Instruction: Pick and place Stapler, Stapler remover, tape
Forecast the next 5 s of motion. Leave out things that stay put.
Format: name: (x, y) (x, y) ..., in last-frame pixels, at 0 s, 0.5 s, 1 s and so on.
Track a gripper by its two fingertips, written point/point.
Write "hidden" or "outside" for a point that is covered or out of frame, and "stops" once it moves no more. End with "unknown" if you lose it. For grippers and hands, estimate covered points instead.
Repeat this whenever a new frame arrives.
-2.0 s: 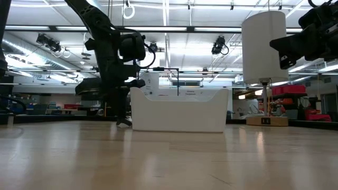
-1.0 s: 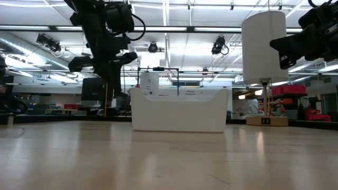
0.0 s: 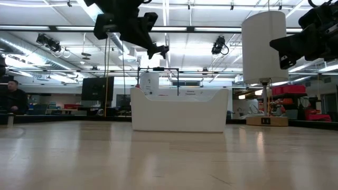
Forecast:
black staple remover: (159, 51) (171, 38) (179, 63) (180, 72) (181, 82) (181, 87) hidden hidden hidden hidden hidden
robot's left gripper: (153, 48)/(152, 48) (163, 36)/(163, 36) (170, 59)/(169, 59) (168, 81)/(167, 81) (174, 82)/(173, 82) (175, 82)/(173, 82) (181, 72)/(173, 74) (160, 57)/(153, 58) (128, 63)/(119, 62) (103, 69)/(88, 67) (53, 74)/(27, 68)

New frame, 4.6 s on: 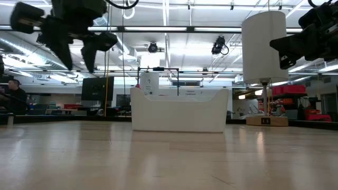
robot's left gripper: (93, 72)/(75, 69) (44, 72)/(14, 64) (3, 64)/outside outside outside outside outside outside outside outside (44, 48)/(24, 41)

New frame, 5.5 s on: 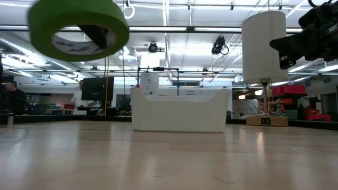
green tape roll: (78, 28) (128, 62) (147, 65) (155, 58) (165, 76) (169, 88) hidden hidden hidden hidden hidden
robot's left gripper: (111, 52)/(104, 48) (137, 68)/(136, 67) (152, 66)/(151, 66) (156, 61)/(157, 61) (173, 69)/(174, 69) (169, 92)/(169, 92) (170, 91)/(171, 91) (172, 91)/(172, 91) (171, 90)/(173, 90) (174, 79)/(175, 78) (181, 63)/(182, 62)

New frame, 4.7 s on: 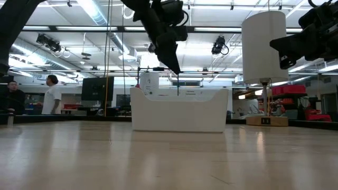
robot's left gripper: (178, 73)/(179, 72) (184, 57)/(184, 57) (186, 53)/(186, 53) (147, 54)/(147, 54) (99, 75)/(99, 75) (77, 93)/(77, 93) (66, 101)/(66, 101) (70, 84)/(70, 84) (73, 60)/(73, 60) (78, 48)/(78, 48) (79, 41)/(79, 41)

